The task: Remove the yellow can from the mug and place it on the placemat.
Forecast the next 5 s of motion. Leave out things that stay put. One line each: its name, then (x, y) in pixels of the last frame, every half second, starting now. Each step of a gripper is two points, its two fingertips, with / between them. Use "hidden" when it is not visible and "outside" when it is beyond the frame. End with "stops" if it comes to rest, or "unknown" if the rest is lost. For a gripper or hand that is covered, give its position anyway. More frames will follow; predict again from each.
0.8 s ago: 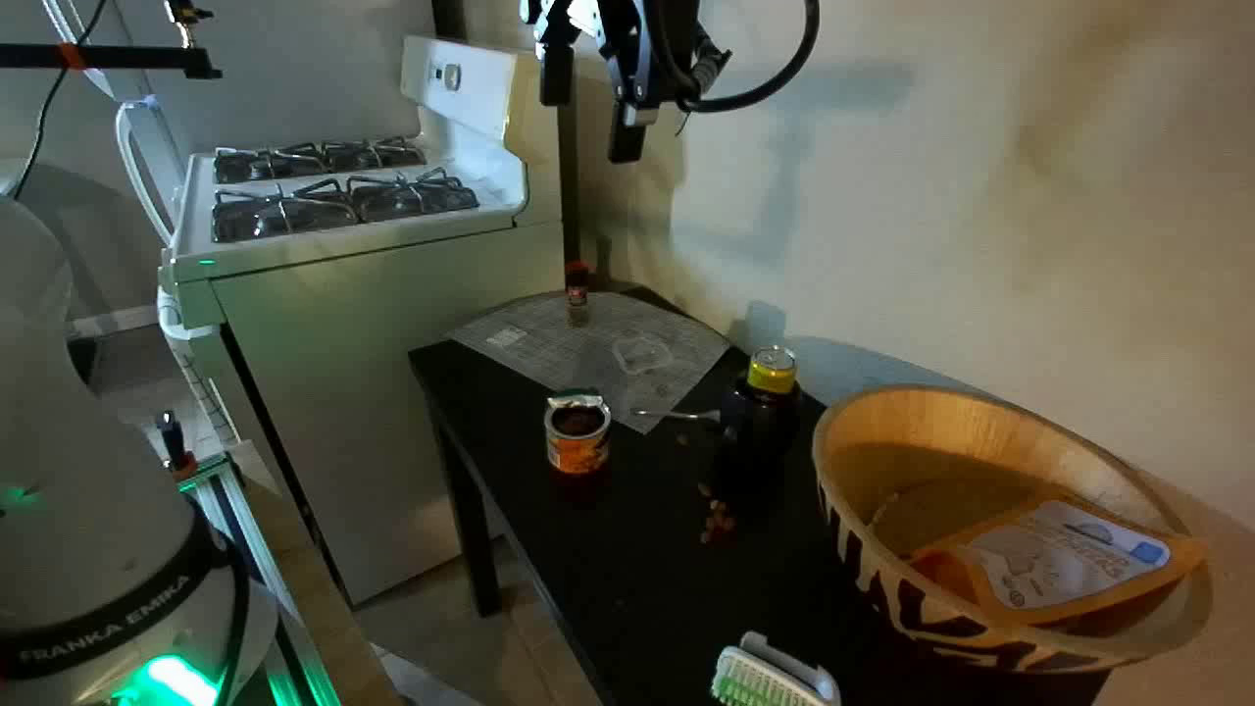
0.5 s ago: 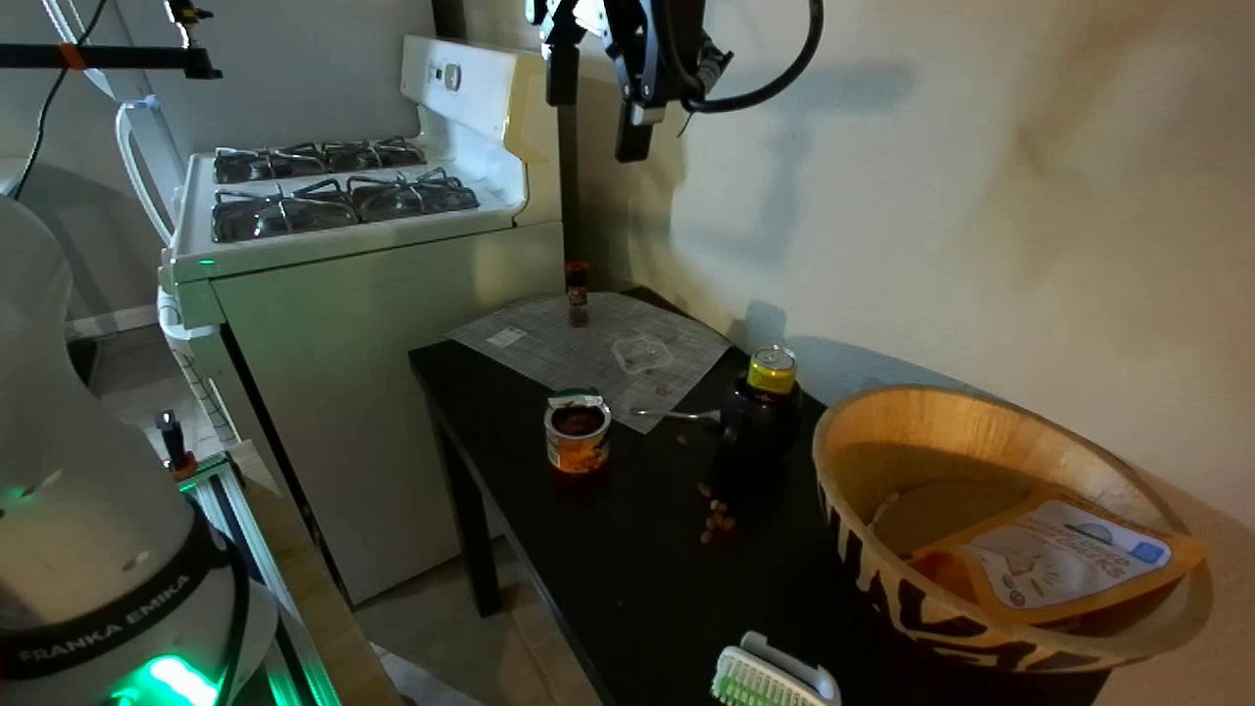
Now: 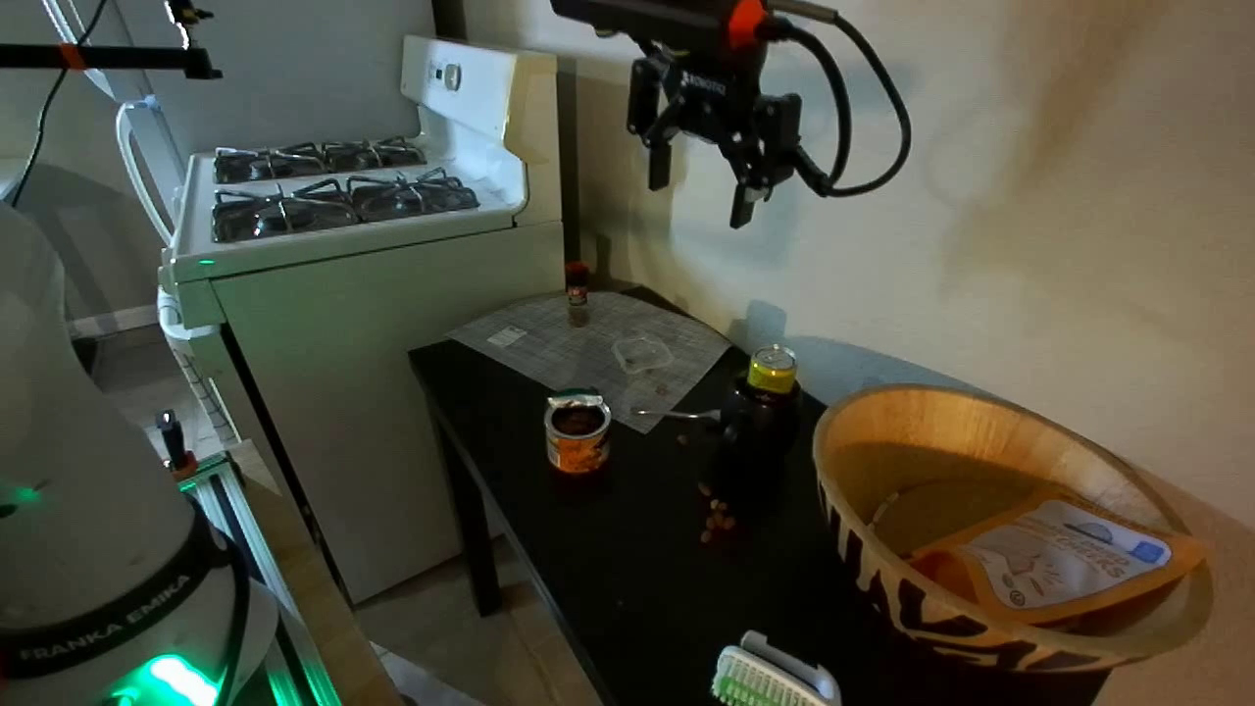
yellow can: (769, 400) (769, 400) (769, 400) (769, 400) (767, 399) (765, 398) (767, 398) (777, 329) (698, 272) (584, 317) (553, 330)
gripper: (738, 224)/(662, 191) (806, 329)/(739, 304) (820, 332)/(756, 306) (814, 385)/(753, 358) (791, 375)/(734, 349) (793, 377)/(739, 350) (792, 378)/(755, 359) (803, 312)/(761, 301) (733, 232)/(690, 223) (607, 295)/(566, 282) (557, 295)/(516, 292)

